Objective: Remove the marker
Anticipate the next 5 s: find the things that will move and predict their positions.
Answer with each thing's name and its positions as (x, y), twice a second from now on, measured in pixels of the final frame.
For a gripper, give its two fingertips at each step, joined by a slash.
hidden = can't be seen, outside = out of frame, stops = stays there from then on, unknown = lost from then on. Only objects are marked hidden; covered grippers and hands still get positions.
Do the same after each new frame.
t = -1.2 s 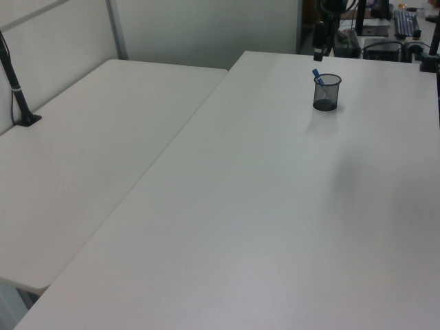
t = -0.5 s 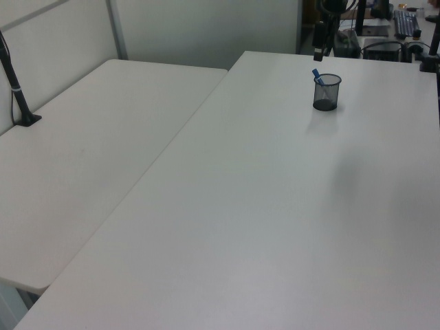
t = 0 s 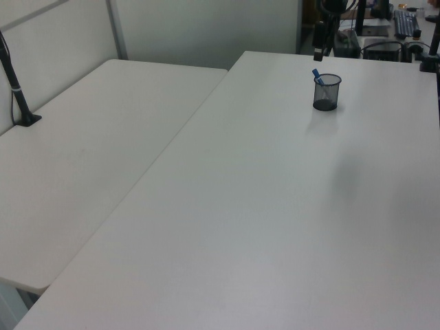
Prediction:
blue and white marker: (324, 87) (324, 87) (324, 87) (324, 87) (324, 87) (324, 87) (324, 87) (324, 87) (325, 83) (333, 59) (347, 59)
gripper: (327, 47)/(317, 60) (327, 47)/(317, 60) (327, 47)/(318, 60) (329, 46)/(318, 58) (335, 25)/(324, 38) (326, 35)/(316, 51) (320, 56)/(310, 72) (316, 70)/(309, 81) (313, 72)/(311, 74) (320, 40)/(318, 43) (330, 44)/(328, 47)

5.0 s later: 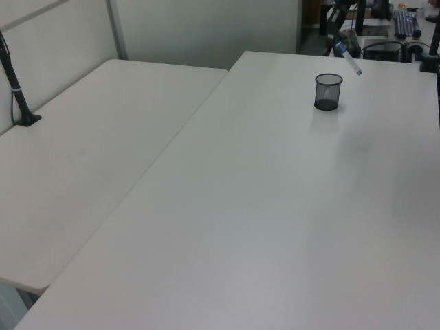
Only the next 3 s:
blue and white marker: (347, 56) (340, 93) (333, 123) (324, 137) (324, 142) stops
gripper: (331, 41)/(329, 43) (322, 84)/(321, 87) (311, 118)/(310, 121) (304, 129)/(302, 134) (299, 113)/(290, 127) (316, 52)/(304, 64) (336, 34)/(324, 45)

